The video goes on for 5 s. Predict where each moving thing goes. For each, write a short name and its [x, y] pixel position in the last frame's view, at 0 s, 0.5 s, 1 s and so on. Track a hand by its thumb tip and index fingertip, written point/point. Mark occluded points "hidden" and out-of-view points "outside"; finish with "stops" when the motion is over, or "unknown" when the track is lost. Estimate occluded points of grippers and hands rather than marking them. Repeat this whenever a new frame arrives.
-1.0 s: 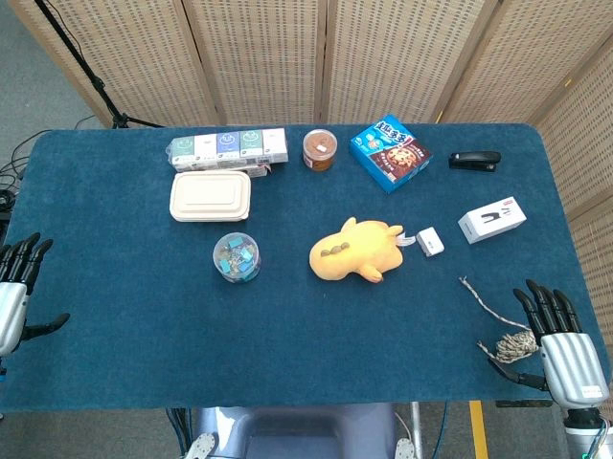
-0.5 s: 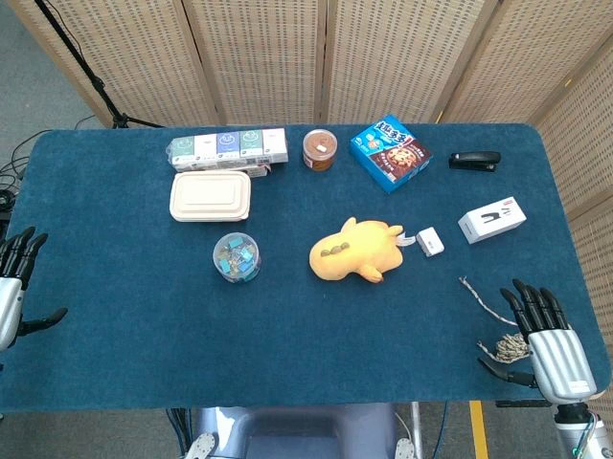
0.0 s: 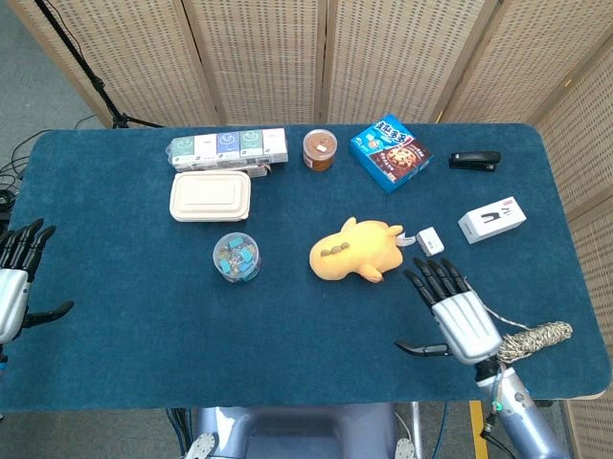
left robot hand: [73, 303]/[55, 227] [73, 304]/[54, 228] [74, 306]/[58, 230] [73, 305]/[56, 229] [72, 306]/[56, 229] [73, 307]/[57, 230] [76, 308]/[61, 232] [77, 308]/[63, 232] [79, 309]/[66, 233] [82, 309]/[73, 234] [84, 310]/[75, 235]
right robot hand: [396, 343]/[405, 271] [320, 315]/[326, 249] [284, 288]/[296, 229] [264, 274]/[279, 219] [266, 269]/[283, 217] [287, 258]/[307, 210] [315, 246]/[338, 203] [284, 268]/[300, 218] [268, 274]/[281, 223] [294, 259]/[310, 213] [325, 245]/[343, 205]

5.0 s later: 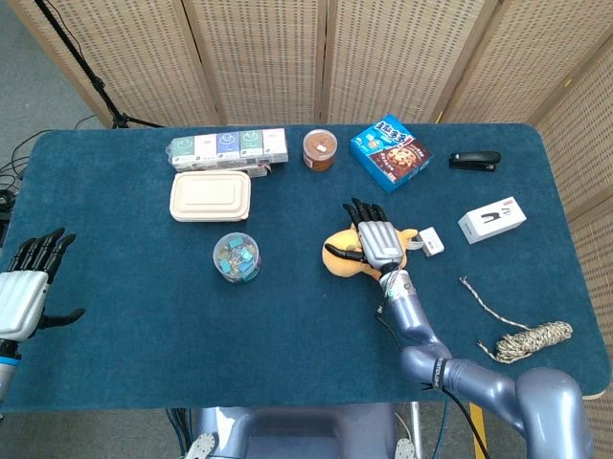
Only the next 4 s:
left robot hand: [84, 310]/[75, 235] [83, 310]/[73, 234] [81, 310]/[71, 234] [80, 310]/[69, 234] [82, 311]/[72, 235] [84, 311]/[74, 235] [83, 311]/[73, 235] [84, 317]/[76, 241] [79, 325]/[68, 251]
right robot hand: [325, 245]/[343, 205] [318, 250]/[336, 208] [281, 276]/[294, 225] [274, 276]/[287, 225] [301, 256]/[318, 211] [322, 245]/[341, 205] [314, 253]/[330, 209] [322, 270]/[334, 209] [411, 292]/[431, 223]

